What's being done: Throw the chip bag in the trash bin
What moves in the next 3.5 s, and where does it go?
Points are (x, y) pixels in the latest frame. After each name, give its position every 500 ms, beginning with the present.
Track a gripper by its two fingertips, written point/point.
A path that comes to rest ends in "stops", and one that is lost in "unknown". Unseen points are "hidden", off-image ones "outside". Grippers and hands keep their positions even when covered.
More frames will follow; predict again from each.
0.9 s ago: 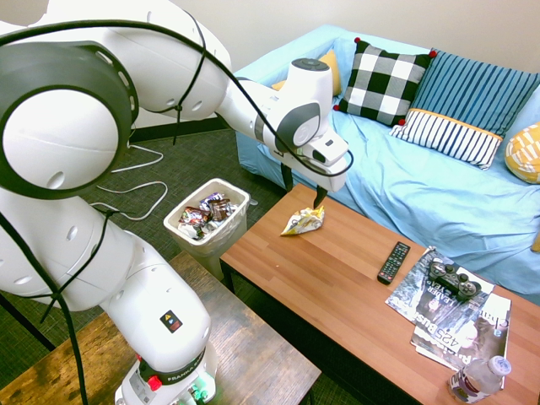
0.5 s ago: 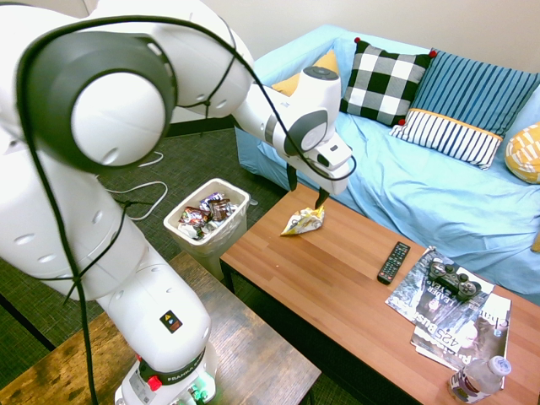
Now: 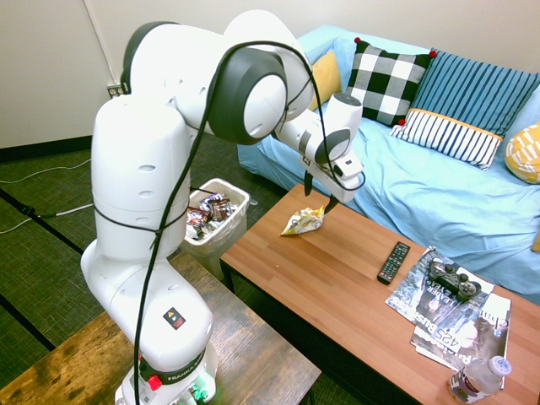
yellow and white chip bag: (305, 221) (305, 221) (305, 221) (305, 221) (306, 222) (292, 205) (239, 195) (213, 201)
gripper: (326, 211)/(309, 195) (321, 225)/(306, 210) (315, 231)/(301, 216) (314, 229)/(303, 218) (310, 226)/(306, 221) (299, 206)/(299, 205) (235, 189)/(235, 189) (209, 197)/(209, 197)

